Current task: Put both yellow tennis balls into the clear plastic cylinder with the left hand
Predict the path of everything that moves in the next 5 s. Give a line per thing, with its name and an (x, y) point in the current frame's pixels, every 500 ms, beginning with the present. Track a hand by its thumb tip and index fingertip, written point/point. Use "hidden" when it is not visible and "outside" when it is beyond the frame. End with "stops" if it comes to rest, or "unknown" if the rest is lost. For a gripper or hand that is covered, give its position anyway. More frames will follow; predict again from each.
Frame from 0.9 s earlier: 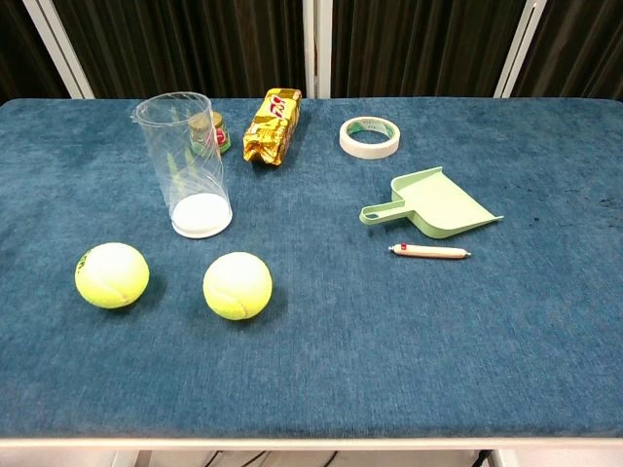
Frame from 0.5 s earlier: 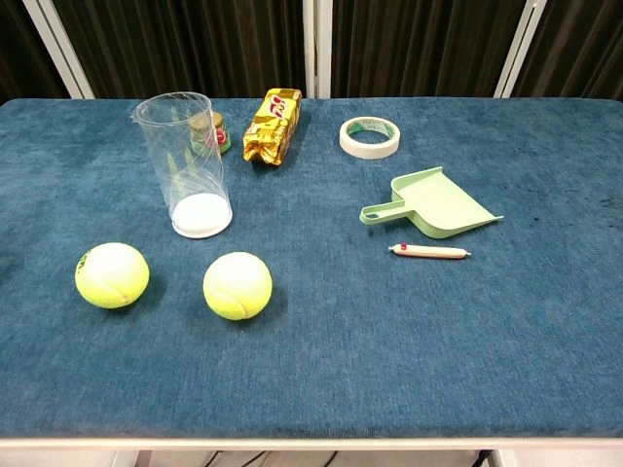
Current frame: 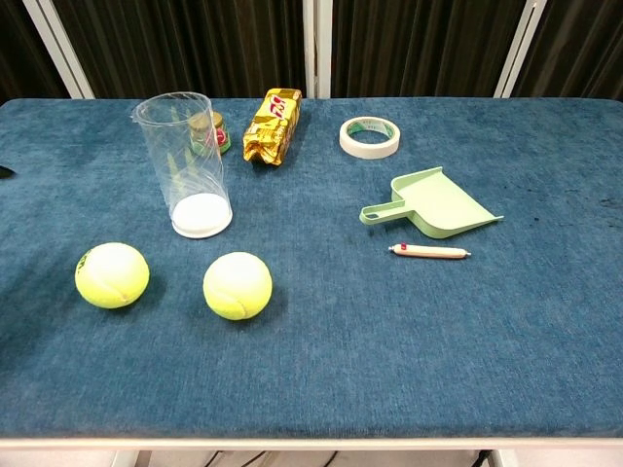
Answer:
yellow tennis ball: (112, 275) (112, 275) (110, 270) (93, 231) (36, 118) (104, 69) (164, 83) (186, 123) (200, 189) (200, 191) (199, 194)
left robot hand: (0, 302)/(15, 174) (34, 337)/(107, 213) (77, 325)/(137, 238) (78, 273)/(117, 204) (35, 157)/(58, 89) (106, 105)/(123, 38) (165, 118)/(184, 53) (168, 101)/(191, 24) (152, 95)/(171, 13) (33, 122)/(62, 38) (80, 243)/(128, 162)

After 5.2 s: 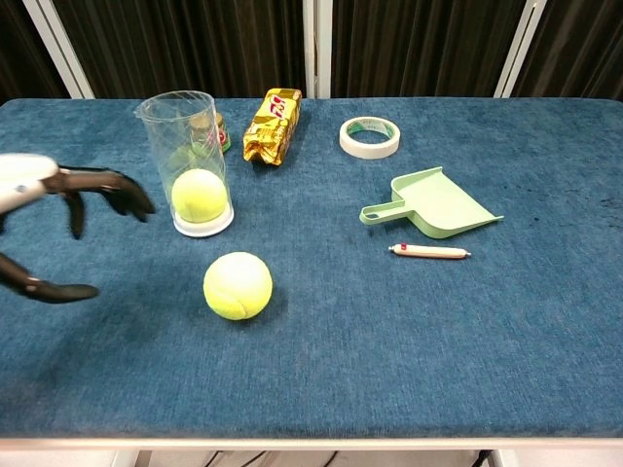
yellow tennis ball: (237, 285) (237, 285) (237, 285) (237, 271) (141, 186) (55, 34) (177, 80) (181, 79) (173, 83) (183, 154) (185, 154)
left robot hand: (98, 292)/(155, 211) (193, 311)/(254, 226) (207, 329)/(272, 240) (225, 309)/(266, 241) (137, 226)/(171, 157) (60, 75)/(83, 0) (178, 116)/(201, 50) (183, 114)/(204, 48) (173, 103)/(193, 31) (154, 110)/(180, 13) (118, 101)/(131, 0)

